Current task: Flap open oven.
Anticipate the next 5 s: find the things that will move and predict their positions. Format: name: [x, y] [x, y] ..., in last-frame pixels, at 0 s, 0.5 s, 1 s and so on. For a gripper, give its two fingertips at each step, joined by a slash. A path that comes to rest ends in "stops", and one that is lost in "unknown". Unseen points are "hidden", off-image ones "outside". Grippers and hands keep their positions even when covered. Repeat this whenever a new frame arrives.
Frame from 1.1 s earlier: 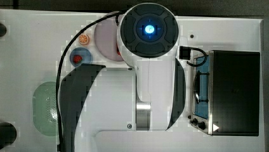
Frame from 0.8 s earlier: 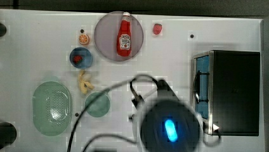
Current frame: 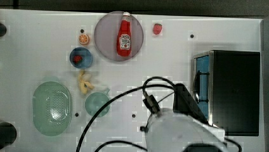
blue oven door with black handle: [202, 87] [202, 87] [202, 87] [202, 87] [202, 87] [201, 87] [196, 87] [187, 86] [182, 86] [179, 86] hidden
gripper: [161, 119]/[155, 110] [182, 106]/[174, 99] [210, 98]/[201, 95] [214, 89]/[206, 88] [208, 90]/[201, 89] [208, 89]/[200, 88] [199, 88]/[193, 88] [180, 86]/[173, 86] [167, 89]/[162, 89] [161, 89]/[156, 89] [152, 75]/[147, 70]

